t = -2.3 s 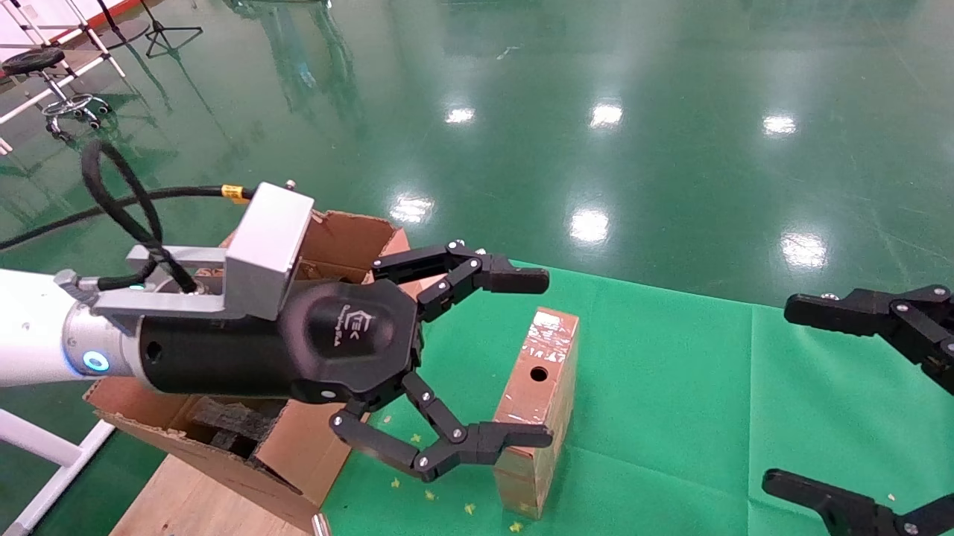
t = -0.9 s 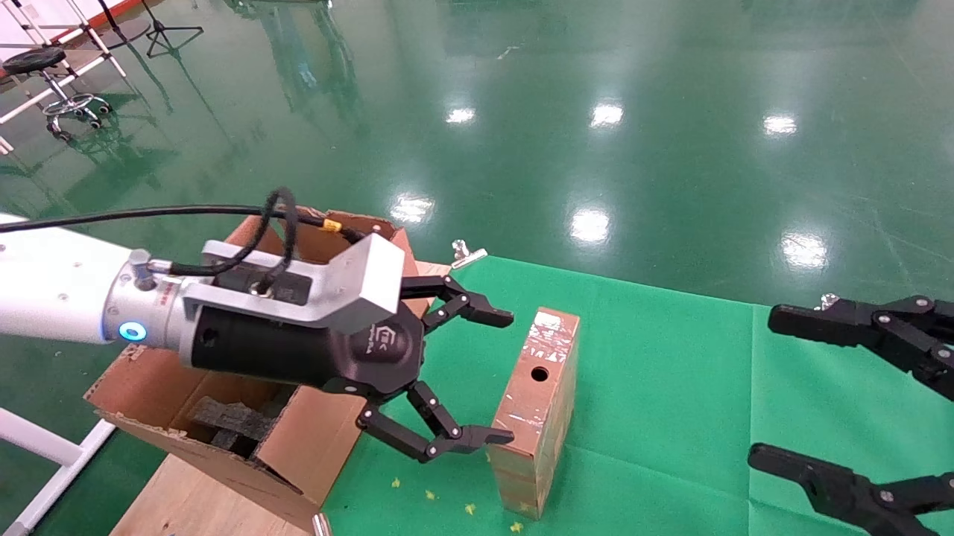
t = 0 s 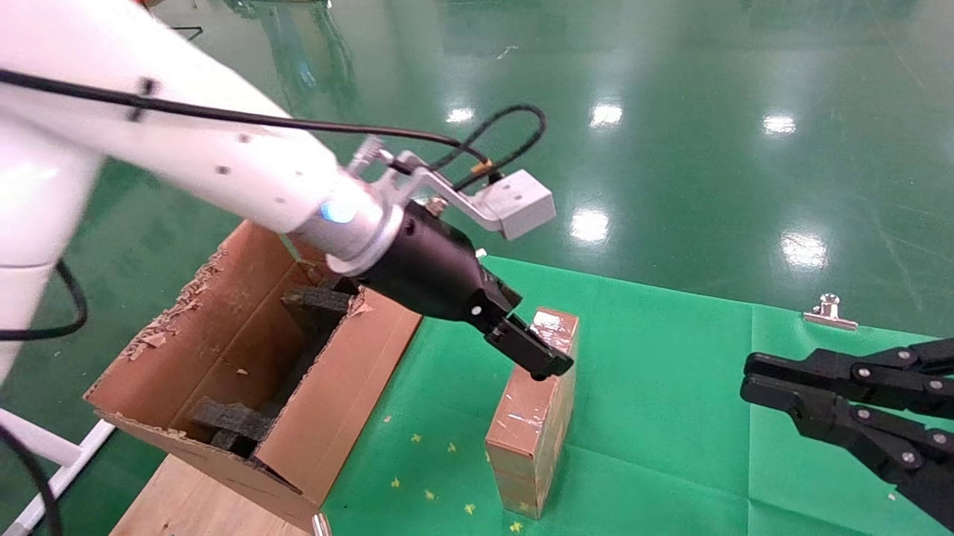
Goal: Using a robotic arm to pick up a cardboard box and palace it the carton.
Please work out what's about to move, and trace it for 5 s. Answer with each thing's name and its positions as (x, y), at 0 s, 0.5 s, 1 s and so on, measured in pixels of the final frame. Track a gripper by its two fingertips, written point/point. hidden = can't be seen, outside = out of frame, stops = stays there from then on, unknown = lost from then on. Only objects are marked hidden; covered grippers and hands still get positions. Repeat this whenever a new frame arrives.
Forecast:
small taped cardboard box: (535, 411) (535, 411) (535, 411) (535, 411) (538, 411) (541, 417) (442, 308) (335, 208) (296, 258) (258, 307) (227, 347)
robot's left gripper: (547, 369)/(515, 313) (576, 388)/(531, 338) (578, 418)/(531, 367) (572, 432)/(527, 379) (574, 428)/(531, 380) (568, 418)/(538, 385) (529, 327)/(514, 312) (334, 208)/(321, 194) (239, 258)/(228, 247) (222, 315)/(211, 306) (212, 344)/(199, 338)
robot's right gripper: (873, 454)/(878, 416) (873, 438)/(874, 429) (873, 438)/(874, 429) (873, 438)/(875, 428) (873, 456)/(880, 414) (885, 498)/(899, 386) outside/(925, 369) outside/(932, 365) stops

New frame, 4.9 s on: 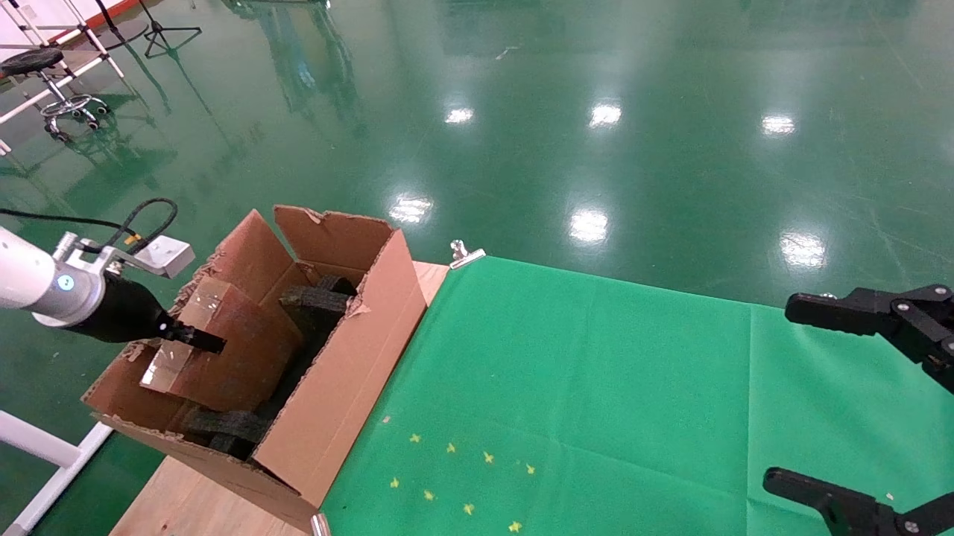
small taped cardboard box: (227, 347) (229, 349) (232, 350) (252, 363) (279, 381) stops
robot's left gripper: (213, 343)/(201, 336) (204, 340)/(192, 334) (207, 339)/(189, 331) (221, 333)/(191, 320) (287, 271)/(253, 253) (315, 248)/(287, 221) (379, 270)/(359, 230) (450, 313)/(439, 251) (502, 378)/(501, 282) (523, 448)/(531, 314) (524, 454)/(532, 316)

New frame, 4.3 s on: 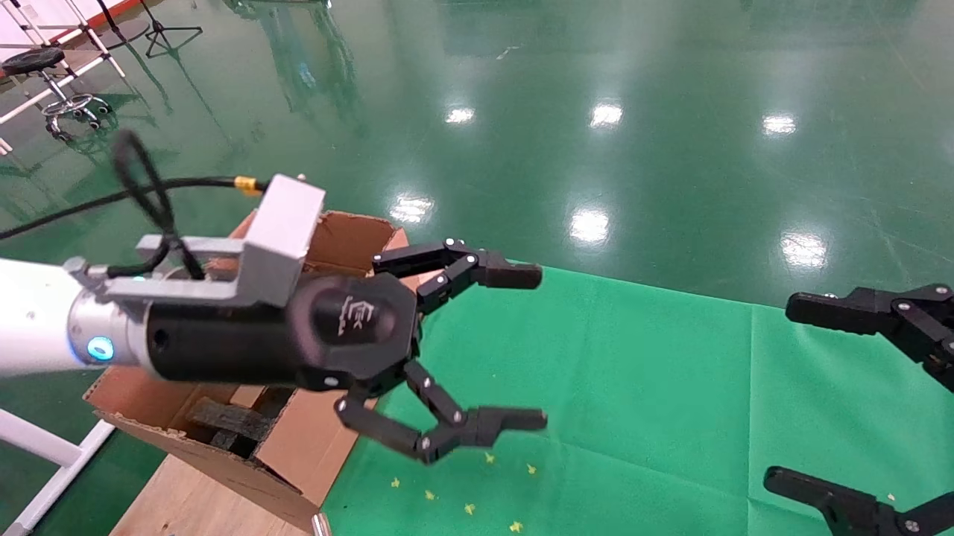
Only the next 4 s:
robot's left gripper: (519, 425)/(524, 303) (525, 458)/(533, 317) (524, 450)/(532, 315) stops

